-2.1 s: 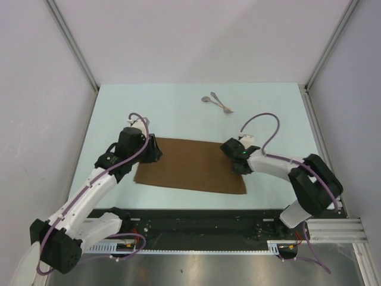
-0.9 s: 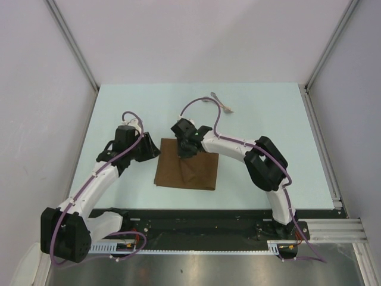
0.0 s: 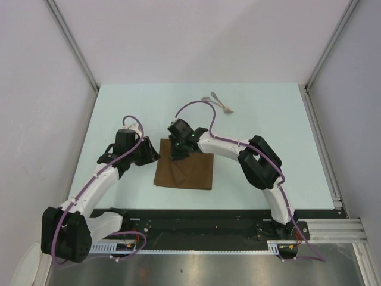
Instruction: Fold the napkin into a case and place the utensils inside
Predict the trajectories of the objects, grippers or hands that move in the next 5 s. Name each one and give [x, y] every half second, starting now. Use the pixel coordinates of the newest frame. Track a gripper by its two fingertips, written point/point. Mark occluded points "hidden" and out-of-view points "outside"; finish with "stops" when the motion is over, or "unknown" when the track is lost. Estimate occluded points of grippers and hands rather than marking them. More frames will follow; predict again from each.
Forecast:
robot's left gripper: [153, 158]/[159, 156] [153, 159]/[159, 157] [153, 159]/[159, 157] [153, 159]/[159, 157] [152, 160]/[158, 158] [165, 165]/[168, 164] [159, 169]/[162, 168] [167, 147]/[169, 146] [162, 146]/[163, 146] [164, 138]/[165, 137] [156, 136]/[160, 133]
robot's right gripper: [171, 160]/[171, 160] [169, 162]/[169, 162] [167, 162]/[167, 162] [165, 163]/[165, 163] [159, 162]/[166, 163] [190, 167]/[193, 168] [203, 186]/[204, 187] [199, 145]/[201, 146] [205, 139]/[207, 140] [199, 138]/[201, 139] [205, 138]/[209, 139]

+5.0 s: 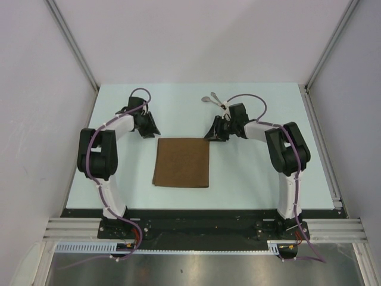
robot's left gripper: [156, 136]/[160, 134] [152, 162]/[162, 159] [151, 174]/[158, 172] [156, 176]/[161, 173] [158, 175]/[158, 175] [152, 158]/[156, 157] [172, 143]/[172, 143] [166, 140]/[166, 140] [164, 138]/[164, 137] [165, 139]/[165, 139] [166, 136]/[167, 136]
robot's right gripper: [205, 138]/[208, 140] [192, 171]/[196, 171] [195, 175]/[198, 175] [198, 182]/[201, 183] [201, 180]/[205, 180] [204, 156]/[208, 157] [197, 145]/[198, 145] [184, 143]/[184, 143] [186, 138]/[186, 138] [187, 134]/[188, 134] [199, 160]/[200, 161]

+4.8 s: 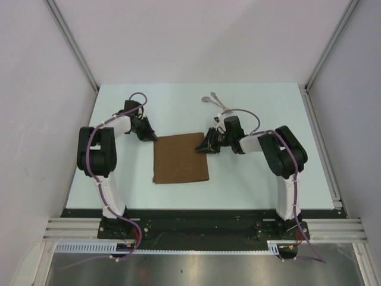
brown cloth napkin: [180, 159] [180, 159] [180, 159] [180, 159] [180, 159] [183, 156] [183, 151] [182, 147] [184, 148] [191, 155] [195, 160]
robot's left gripper: [158, 139]/[158, 139] [201, 131]/[201, 131] [204, 137]/[204, 137] [204, 137]/[204, 137] [193, 120]/[197, 118] [165, 128]/[171, 128] [161, 134]/[169, 133] [148, 142]/[156, 141] [153, 152]/[156, 151] [178, 183]/[180, 182] [179, 188]/[184, 186]
robot's right gripper: [195, 150]/[197, 151] [203, 157]/[204, 158] [202, 157]/[203, 158] [207, 182]/[208, 183] [206, 172]/[212, 174] [213, 170]/[213, 170] [209, 128]/[216, 130] [209, 159]/[218, 161] [206, 170]/[215, 171] [216, 168]/[226, 169] [227, 167]/[233, 169]

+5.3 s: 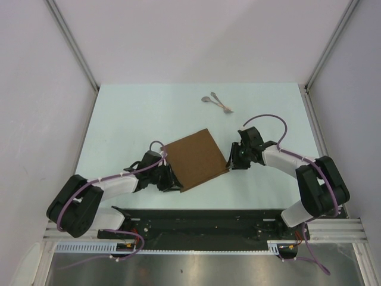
robot's left gripper: [180, 188]/[183, 187] [180, 189]/[182, 188] [180, 189]/[182, 188] [180, 189]/[182, 188] [180, 190]/[182, 189] [180, 190]/[182, 189] [177, 192]/[181, 189] [160, 175]/[162, 173] [161, 167]/[161, 167] [161, 162]/[162, 161] [174, 147]/[175, 146]
robot's right gripper: [227, 167]/[231, 168] [226, 164]/[229, 165] [225, 166]/[228, 166] [227, 166]/[227, 166] [225, 166]/[227, 166] [226, 166]/[226, 166] [222, 165]/[222, 165] [185, 153]/[185, 153] [169, 149]/[169, 149] [163, 146]/[165, 147] [190, 134]/[195, 135]

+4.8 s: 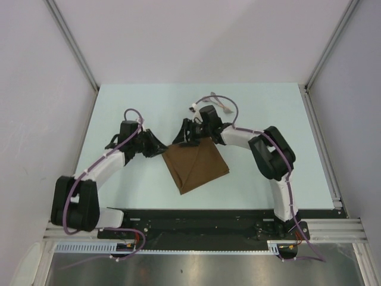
robot's left gripper: [166, 150]/[168, 148] [175, 147]/[176, 146] [165, 150]/[166, 149] [160, 146]/[164, 144] [164, 150]/[166, 148] [164, 151]/[168, 149] [166, 151]/[168, 150] [165, 150]/[165, 150] [162, 149]/[162, 149] stops
robot's right gripper: [174, 143]/[180, 145] [195, 136]/[197, 137] [196, 136]/[198, 137] [192, 141]/[194, 142] [184, 155]/[187, 156] [185, 163]/[188, 164] [185, 164]/[188, 165] [183, 167]/[185, 168] [180, 169]/[182, 170] [178, 171]/[180, 171] [173, 175]/[175, 176]

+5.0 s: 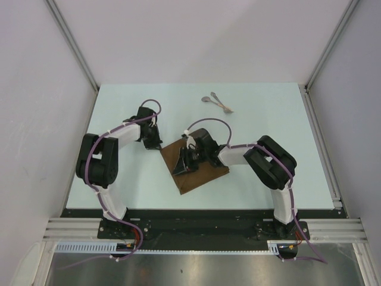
robot's left gripper: [161, 148]/[161, 148] [161, 148]/[161, 148] [161, 148]/[161, 148] [158, 148]/[160, 147] [170, 139]/[171, 139] [173, 156]/[173, 156] [184, 170]/[184, 170] [186, 180]/[186, 180] [169, 152]/[177, 149] [160, 151]/[167, 147] [161, 153]/[165, 150]
robot's right gripper: [173, 174]/[175, 174] [174, 184]/[176, 184] [176, 188]/[179, 188] [186, 163]/[188, 163] [193, 133]/[196, 134] [194, 132]/[197, 133] [194, 132]/[197, 133] [193, 127]/[195, 129] [193, 119]/[200, 122] [183, 143]/[196, 140] [180, 177]/[191, 168]

